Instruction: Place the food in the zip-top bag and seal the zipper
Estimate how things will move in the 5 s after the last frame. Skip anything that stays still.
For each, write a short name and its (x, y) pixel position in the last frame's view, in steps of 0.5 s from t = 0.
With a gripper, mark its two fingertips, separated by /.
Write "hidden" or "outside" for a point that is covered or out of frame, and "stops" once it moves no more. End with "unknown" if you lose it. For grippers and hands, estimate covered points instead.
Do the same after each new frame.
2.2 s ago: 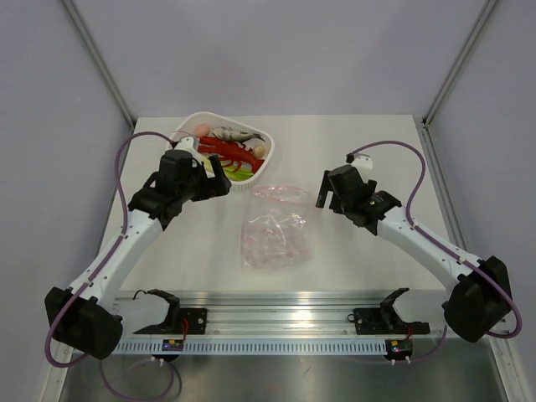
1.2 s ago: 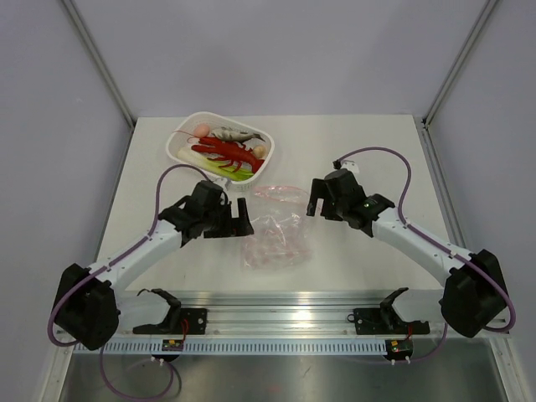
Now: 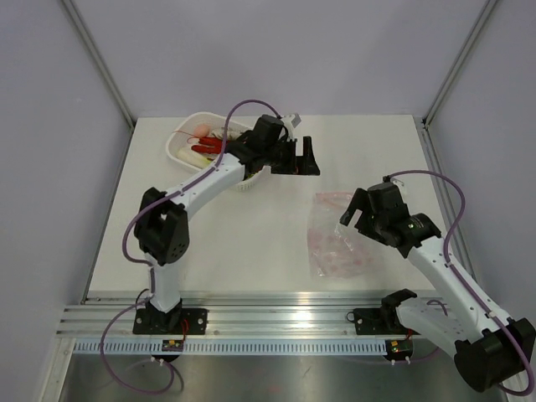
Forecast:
clear pink-dotted zip-top bag: (342, 235) (342, 235) (328, 234) (326, 239) (328, 243) (327, 243) (316, 238) (317, 234) (321, 231) (325, 229) (325, 229)
robot's left gripper: (295, 171)/(318, 172) (310, 189)/(331, 194) (309, 208)/(309, 208) (274, 212)/(278, 212) (265, 215)/(290, 217) (287, 206)/(307, 217) (290, 229)/(290, 229) (289, 208)/(289, 208) (291, 212)/(291, 212) (298, 213)/(298, 213) (294, 215)/(297, 216)
robot's right gripper: (343, 218)/(369, 231) (346, 226)/(370, 241) (343, 228)/(367, 243) (337, 230)/(361, 244) (342, 232)/(367, 246) (357, 235)/(381, 254) (358, 253)/(358, 253) (345, 211)/(363, 222) (327, 184)/(348, 194) (299, 192)/(315, 200) (302, 199)/(302, 199)

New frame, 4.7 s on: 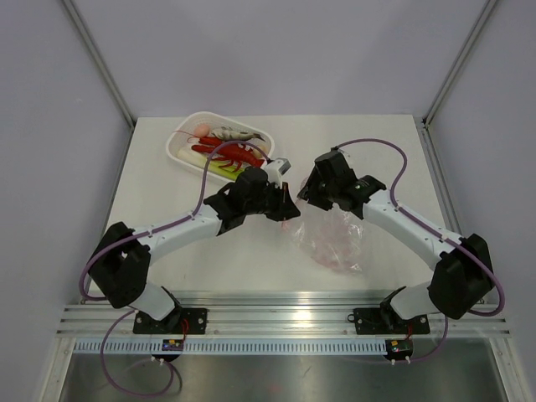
clear pink-dotted zip-top bag: (325, 229) (325, 229) (322, 220) (323, 218) (325, 216) (321, 211) (318, 209) (317, 205) (332, 214) (329, 215) (328, 214)
robot's left gripper: (300, 213)/(300, 213) (275, 210)/(294, 218) (271, 214)/(288, 216) (292, 220)/(299, 220) (297, 214)/(297, 214) (294, 207)/(294, 207) (294, 205)/(294, 205) (289, 208)/(289, 208) (295, 204)/(295, 204) (271, 203)/(294, 205) (242, 180)/(266, 178)
robot's right gripper: (299, 196)/(309, 200) (308, 201)/(308, 201) (305, 205)/(305, 205) (304, 210)/(304, 210) (320, 199)/(331, 199) (303, 202)/(320, 200) (292, 208)/(311, 204) (321, 202)/(321, 202) (321, 197)/(321, 197) (317, 199)/(317, 199) (312, 195)/(312, 195)

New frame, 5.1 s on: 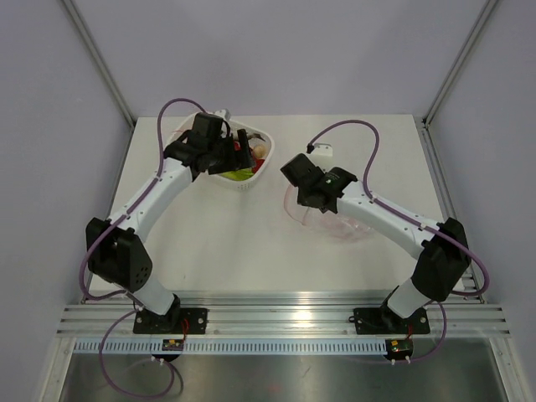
white perforated basket: (220, 149) (220, 149) (219, 156) (219, 162) stops
red toy lobster: (228, 152) (228, 152) (226, 159) (224, 165) stops
grey toy fish: (237, 135) (237, 135) (237, 143) (236, 149) (236, 149) (236, 149) (236, 149) (236, 149) (236, 149) (239, 154) (247, 155)
small tan onion: (260, 152) (260, 152) (258, 164) (256, 173) stops
green and white celery stalk: (214, 165) (214, 165) (212, 170) (209, 175) stops
robot's left gripper: (231, 169)/(255, 164) (227, 168)/(247, 160) (211, 188)/(233, 183) (202, 152)/(215, 144) (204, 153)/(218, 143) (205, 163)/(219, 152) (204, 159)/(223, 148) (222, 169)/(239, 165) (222, 170)/(238, 166) (226, 176)/(236, 173) (221, 168)/(231, 165)
robot's right gripper: (311, 197)/(311, 197) (309, 200)/(309, 200) (305, 203)/(305, 203) (307, 204)/(307, 204) (308, 206)/(308, 206) (308, 206)/(308, 206) stops

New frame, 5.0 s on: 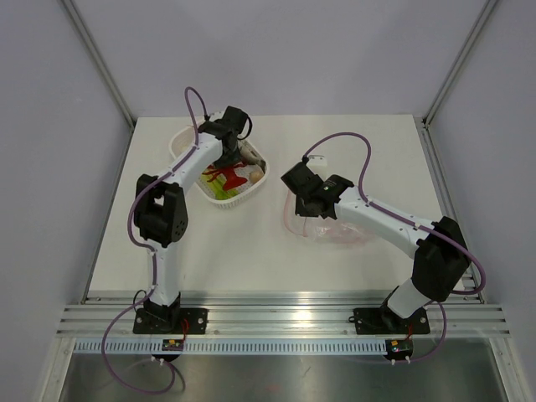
clear pink-dotted zip-top bag: (327, 218) (327, 218) (327, 219) (326, 220) (326, 220) (325, 221) (323, 222) (321, 224) (321, 224) (319, 225) (316, 226)
red toy lobster: (225, 168) (222, 161) (220, 155) (219, 153) (214, 148) (207, 139) (208, 150) (212, 157) (211, 182) stops
robot's left gripper: (221, 167)/(231, 164) (215, 158)/(225, 156) (214, 146)/(223, 144) (213, 146)/(223, 144) (205, 144)/(213, 140) (195, 133)/(203, 128) (194, 142)/(201, 139) (198, 145)/(203, 141) (192, 150)/(206, 138) (161, 143)/(180, 128) (180, 209)/(202, 190)
robot's right gripper: (306, 209)/(306, 209) (305, 210)/(305, 210) (304, 212)/(304, 212) (304, 212)/(304, 212) (303, 212)/(303, 212) (302, 212)/(302, 212) (298, 214)/(298, 214) (296, 215)/(296, 215) (295, 215)/(295, 215) (294, 218)/(294, 218) (289, 218)/(289, 218)

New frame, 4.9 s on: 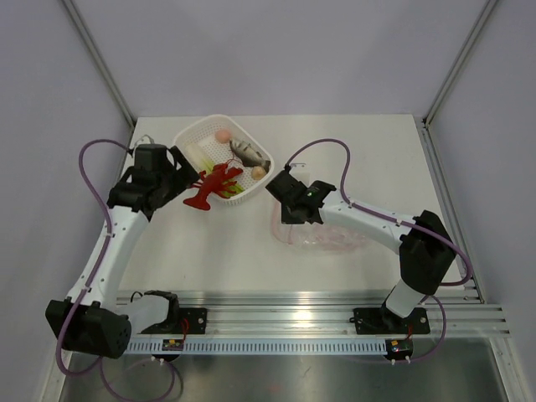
white perforated basket: (223, 159) (223, 159) (222, 159) (224, 157) (228, 154) (233, 150) stops
red toy lobster: (213, 184) (213, 184) (204, 173) (197, 160) (206, 158) (214, 156) (217, 156) (217, 156) (217, 155) (218, 153) (218, 150)
grey toy fish: (250, 155) (250, 155) (249, 155) (250, 153) (254, 149) (259, 145) stops
pinkish egg: (223, 136) (223, 136) (222, 136) (224, 134) (229, 131) (234, 128) stops
small tan onion: (258, 173) (258, 173) (258, 173) (259, 171) (262, 167) (266, 164) stops
green and white celery stalk: (214, 171) (214, 171) (214, 171) (215, 169) (219, 164) (223, 160) stops
robot's left gripper: (173, 192)/(196, 174) (189, 211)/(207, 189) (201, 203)/(209, 195) (189, 159)/(190, 158) (203, 153)/(204, 152) (197, 170)/(207, 156) (171, 174)/(190, 155) (177, 185)/(195, 164) (197, 188)/(208, 166) (202, 177)/(210, 156) (197, 162)/(205, 143)

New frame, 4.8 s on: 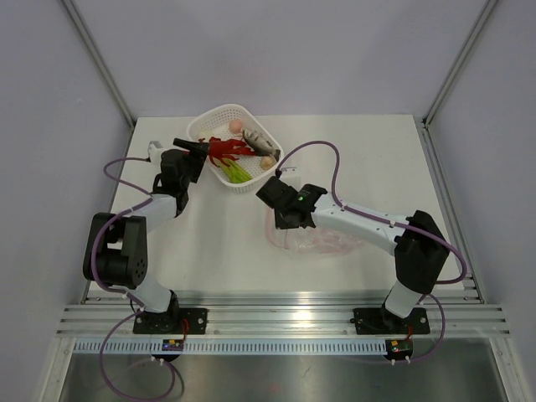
red toy lobster: (219, 150) (216, 149) (214, 148) (212, 148) (211, 144) (211, 140) (213, 136) (212, 140) (210, 144) stops
robot's left gripper: (200, 163)/(207, 144) (187, 162)/(195, 141) (178, 152)/(185, 130) (188, 165)/(193, 145) (189, 153)/(192, 133) (187, 145)/(192, 127) (189, 138)/(190, 134) (187, 134)/(189, 127) (187, 151)/(194, 130) (187, 172)/(189, 150) (179, 158)/(180, 136)

